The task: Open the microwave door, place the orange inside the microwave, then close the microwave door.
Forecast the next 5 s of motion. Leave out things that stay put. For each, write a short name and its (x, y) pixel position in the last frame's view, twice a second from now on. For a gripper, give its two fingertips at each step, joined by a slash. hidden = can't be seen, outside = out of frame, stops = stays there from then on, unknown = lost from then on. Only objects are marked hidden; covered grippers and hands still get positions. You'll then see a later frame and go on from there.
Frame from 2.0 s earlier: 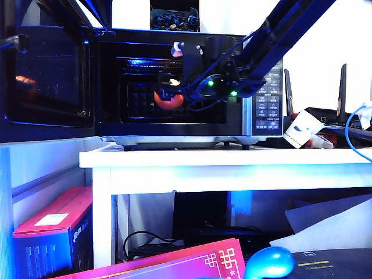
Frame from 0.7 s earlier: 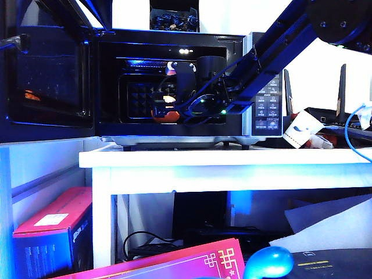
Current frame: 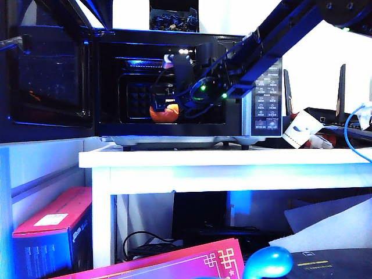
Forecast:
black microwave door: (45, 72) (45, 72) (45, 72) (45, 72) (45, 72) (45, 72) (48, 72) (48, 72) (48, 72) (50, 72) (59, 71)
robot's left gripper: (110, 30)/(110, 30) (110, 30)/(110, 30) (111, 29)/(111, 29) (111, 29)/(111, 29) (110, 30)/(110, 30) (113, 15)/(113, 15) outside outside outside outside outside
robot's right gripper: (150, 101)/(175, 101) (151, 99)/(176, 99) (148, 107)/(173, 108) (140, 111)/(165, 111) (140, 108)/(165, 108) (152, 83)/(178, 85) (171, 29)/(173, 29) outside outside outside outside

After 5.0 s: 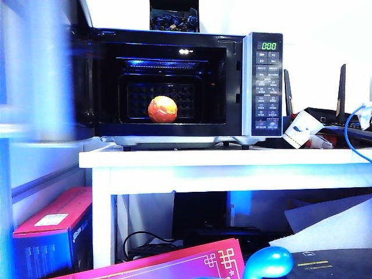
black microwave door: (59, 71) (123, 71) (155, 72) (168, 76) (168, 80) stops
robot's left gripper: outside outside (143, 8)/(143, 8) (177, 11)/(177, 11) (191, 34)/(191, 34) (198, 45)/(198, 45) (186, 42)/(186, 42) outside outside stops

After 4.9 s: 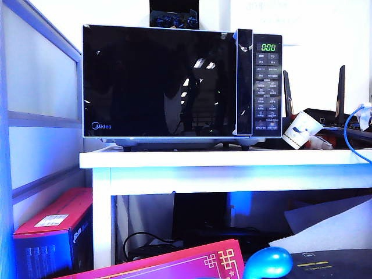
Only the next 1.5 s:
robot's right gripper: outside outside (336, 105)/(337, 105) (348, 150)/(349, 150)

